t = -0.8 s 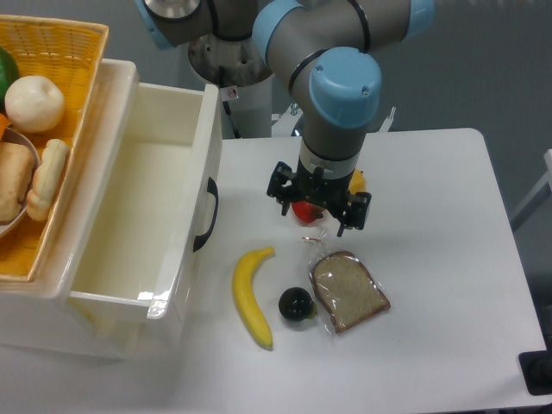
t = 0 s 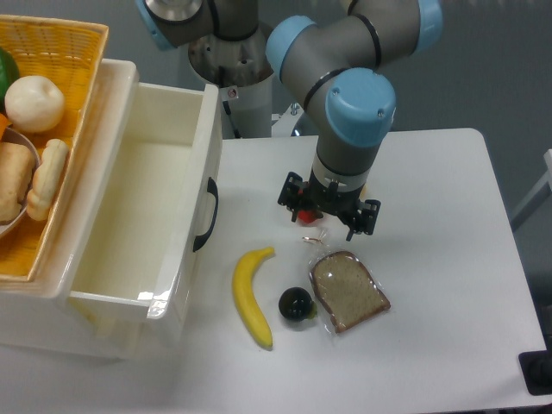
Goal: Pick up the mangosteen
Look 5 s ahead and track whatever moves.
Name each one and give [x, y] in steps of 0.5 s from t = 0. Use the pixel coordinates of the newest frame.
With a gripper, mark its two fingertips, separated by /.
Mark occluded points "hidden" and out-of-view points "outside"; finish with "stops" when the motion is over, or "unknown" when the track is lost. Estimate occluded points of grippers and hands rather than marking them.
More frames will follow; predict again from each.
gripper: [348, 235]/[298, 217] [346, 260]/[296, 252] [333, 281]/[286, 280] [336, 281]/[292, 298] [332, 284]/[291, 306] [321, 292]/[281, 313] [315, 293]/[275, 313] [314, 293]/[275, 312] [314, 294]/[276, 313] [316, 295]/[279, 313] [310, 297]/[284, 309]

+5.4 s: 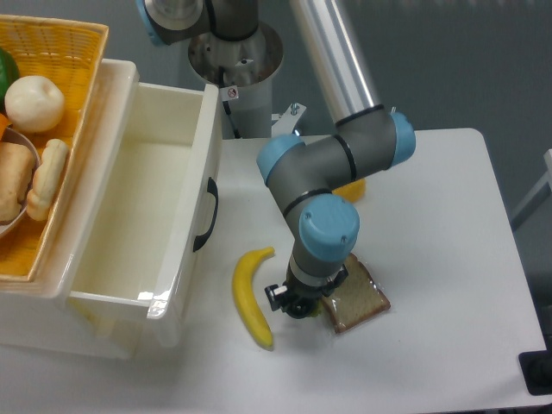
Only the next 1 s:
dark mangosteen: [301, 302] [304, 285] [306, 261]
gripper: [310, 298]/[288, 307] [318, 285]/[291, 283] [318, 267]/[296, 258]

